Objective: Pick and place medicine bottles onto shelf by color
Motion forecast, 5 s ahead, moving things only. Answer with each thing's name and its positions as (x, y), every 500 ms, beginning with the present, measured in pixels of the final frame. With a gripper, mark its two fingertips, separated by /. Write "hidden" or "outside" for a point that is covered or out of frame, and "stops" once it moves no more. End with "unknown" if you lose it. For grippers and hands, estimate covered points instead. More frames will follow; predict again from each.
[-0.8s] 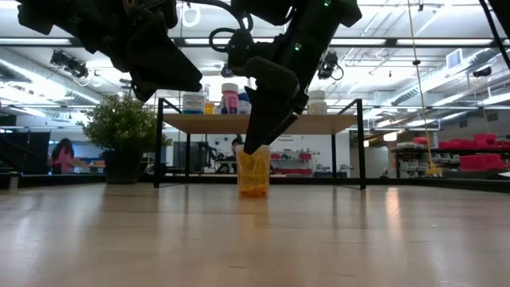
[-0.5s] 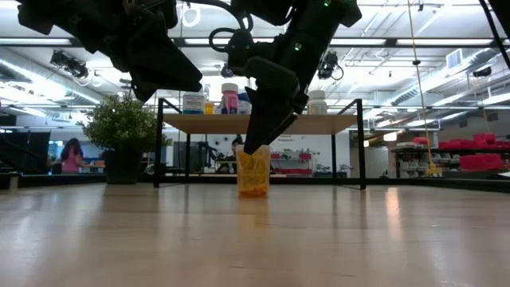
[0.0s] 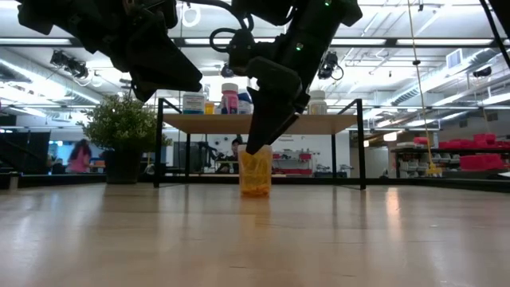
orange translucent pill bottle: (255, 171) (263, 160) (284, 101) (308, 79) (323, 92) (324, 100) stops
robot's left gripper: (200, 89)/(200, 80) (200, 89)/(200, 80) (198, 88)/(198, 78) (198, 86)/(198, 76) (195, 85)/(194, 75) stops
robot's right gripper: (251, 152)/(259, 151) (258, 142)/(265, 142) (279, 94)/(283, 101) (309, 62)/(315, 66) (318, 82)/(327, 82) (316, 89)/(328, 90) (316, 92)/(329, 94) (315, 92)/(331, 94) (319, 65)/(335, 71) (331, 41)/(344, 49) (342, 18)/(354, 29)

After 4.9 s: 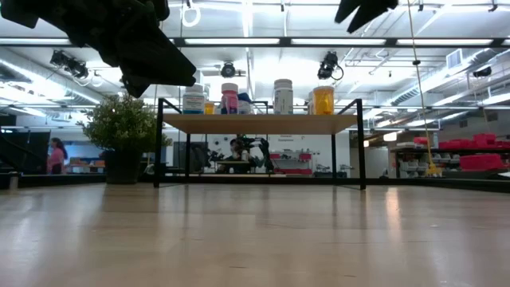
robot's left gripper: (194, 83)/(194, 73) (195, 84)/(195, 74) (204, 57)/(205, 49) (180, 7)/(180, 6) (157, 26)/(157, 26) (154, 24)/(154, 24) (156, 35)/(156, 35) (163, 65)/(163, 64) (158, 82)/(158, 82) stops
robot's right gripper: (336, 25)/(348, 34) (372, 37)/(381, 48) (400, 54)/(404, 66) (418, 59)/(416, 69) (412, 44)/(411, 46) (392, 74)/(392, 74) (375, 84)/(375, 84) (373, 105)/(373, 105) stops

